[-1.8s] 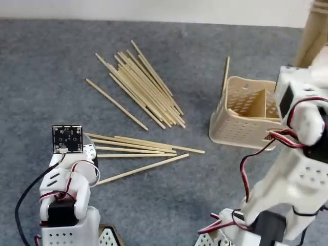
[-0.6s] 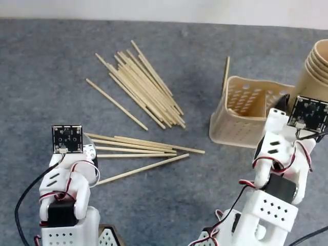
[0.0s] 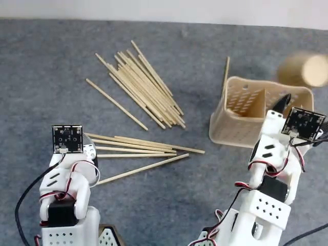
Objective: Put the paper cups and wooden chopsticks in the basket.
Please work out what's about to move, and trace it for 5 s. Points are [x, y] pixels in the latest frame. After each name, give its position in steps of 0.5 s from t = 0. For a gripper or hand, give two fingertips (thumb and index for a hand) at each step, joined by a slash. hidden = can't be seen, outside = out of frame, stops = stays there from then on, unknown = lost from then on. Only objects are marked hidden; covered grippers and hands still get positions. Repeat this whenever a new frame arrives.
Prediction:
stack of brown paper cups: [303, 70] [274, 40] stops
beige plastic basket: [259, 114] [259, 114] [259, 114] [259, 114] [255, 112] [242, 107] [229, 102] [230, 102] [229, 102] [225, 101] [222, 99]
wooden chopstick: [224, 92] [224, 92] [224, 92] [224, 92] [222, 92] [216, 91] [209, 89] [209, 89] [208, 89] [206, 89] [204, 89]
left gripper: [68, 134]/[75, 134] [68, 134]/[75, 134] [68, 134]/[75, 134] [68, 134]/[75, 134] [68, 134]/[75, 134] [68, 134]/[75, 134] [68, 134]/[75, 134] [68, 134]/[75, 134] [68, 134]/[76, 134] [72, 134]/[79, 134] [75, 134]/[82, 134]
right gripper: [290, 94]/[327, 122] [300, 101]/[327, 128] outside outside outside [286, 129]/[300, 134] [265, 124]/[279, 129] [283, 110]/[297, 117] [299, 83]/[314, 91] [281, 55]/[298, 66] [278, 29]/[294, 49]
human hand: outside outside outside outside outside outside outside outside outside [313, 245]/[304, 241] [300, 241]/[287, 240]

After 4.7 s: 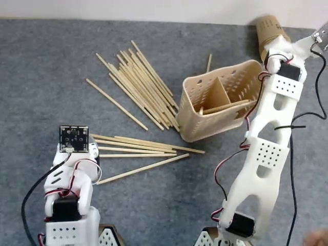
beige plastic basket: [222, 100] [222, 99] [222, 100] [221, 102] [219, 103] [219, 103] [218, 103] [213, 104] [208, 105] stops
right gripper: [277, 45]/[294, 57] [279, 18]/[295, 44] [274, 30]/[292, 47] [270, 40]/[288, 52] [274, 43]/[291, 55] [304, 37]/[319, 52] [301, 58]/[313, 69] [277, 56]/[292, 66] [260, 54]/[276, 60] [258, 59]/[275, 64] [262, 68]/[278, 73]
human hand: [313, 245]/[304, 241] [291, 238]/[276, 239] outside outside outside outside outside outside [302, 236]/[283, 236] outside outside

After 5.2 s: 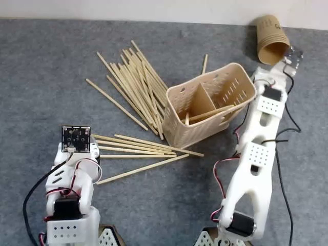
stack of brown paper cups: [272, 40] [272, 40] [270, 40] [274, 39] [277, 40] [277, 41] [277, 41] [277, 41] [277, 41] [274, 38] [285, 39]
left gripper: [76, 134]/[83, 134] [76, 134]/[83, 134] [75, 134]/[83, 134] [75, 134]/[83, 134] [75, 134]/[83, 134] [75, 134]/[83, 134] [75, 134]/[83, 134] [76, 132]/[82, 131] [76, 129]/[82, 126] stops
right gripper: [263, 72]/[278, 76] [257, 62]/[273, 63] [255, 51]/[266, 52] [264, 49]/[273, 52] [272, 62]/[283, 65] [272, 61]/[285, 64] [265, 57]/[281, 58] [261, 58]/[278, 57] [260, 57]/[278, 56] [261, 57]/[271, 57] [268, 53]/[276, 56]
human hand: outside outside [315, 229]/[298, 225] outside outside outside [325, 240]/[317, 230] [325, 236]/[317, 223] [324, 231]/[317, 211] [326, 238]/[321, 218] outside

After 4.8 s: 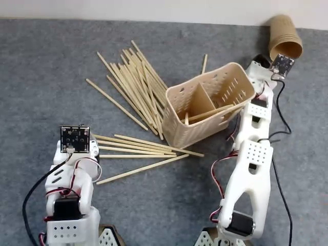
stack of brown paper cups: [285, 39] [284, 39] [283, 38] [283, 39] [282, 39] [282, 39] [281, 39] [281, 39] [281, 39] [281, 39] [289, 73]
left gripper: [76, 129]/[82, 126] [76, 129]/[82, 126] [76, 129]/[82, 126] [76, 130]/[82, 127] [75, 131]/[81, 129] [78, 144]/[84, 143] [84, 165]/[90, 165] [86, 169]/[91, 169] stops
right gripper: [259, 55]/[269, 59] [281, 49]/[288, 51] [258, 49]/[267, 52] [264, 49]/[273, 52] [269, 49]/[279, 51] [285, 65]/[295, 68] [306, 92]/[316, 97] [288, 141]/[298, 145] [250, 156]/[259, 159] [232, 153]/[243, 155] [222, 157]/[236, 159]
human hand: outside outside [327, 238]/[323, 213] outside outside outside outside outside outside [296, 81]/[293, 61] [315, 92]/[309, 69]

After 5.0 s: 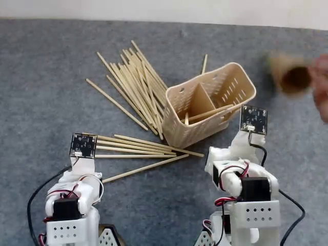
stack of brown paper cups: [289, 73] [272, 122] [274, 122] [274, 122] [274, 121] [276, 121] [284, 120] [295, 116] [312, 99] [293, 76] [269, 75]
right gripper: [222, 157]/[236, 159] [233, 153]/[251, 156] [254, 151]/[284, 161] [255, 145]/[286, 155] [256, 139]/[287, 149] [258, 133]/[289, 143] [264, 125]/[291, 139] [276, 118]/[306, 133] [290, 107]/[323, 113] [273, 103]/[305, 83] [252, 103]/[281, 75]

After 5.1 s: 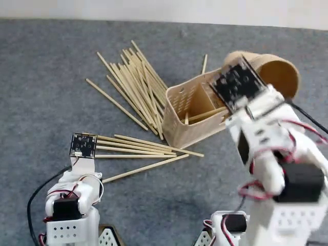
stack of brown paper cups: [264, 76] [252, 87] [232, 91] [231, 88] [231, 86] [231, 86] [231, 86] [231, 86] [231, 86] [232, 85] [238, 80]
beige plastic basket: [207, 105] [207, 105] [207, 105] [207, 105] [207, 105] [207, 105] [207, 105] [207, 105] [207, 105] [207, 103] [211, 96]
small bunch of wooden chopsticks: [140, 146] [140, 146] [140, 146] [140, 146] [140, 146] [140, 146] [140, 146] [140, 146] [140, 146] [140, 144] [138, 138]
left gripper: [86, 169]/[91, 169] [86, 169]/[91, 169] [86, 169]/[91, 169] [86, 169]/[91, 169] [86, 169]/[92, 169] [85, 161]/[94, 165] [83, 147]/[97, 159] [91, 138]/[105, 153] [107, 132]/[115, 149] [113, 137]/[117, 147] [111, 141]/[113, 147]
right gripper: [249, 103]/[276, 74] [237, 105]/[265, 79] [225, 100]/[259, 69] [224, 114]/[263, 90] [225, 147]/[260, 132] [230, 165]/[259, 160] [240, 168]/[264, 172] [244, 173]/[263, 179] [244, 178]/[256, 183] stops

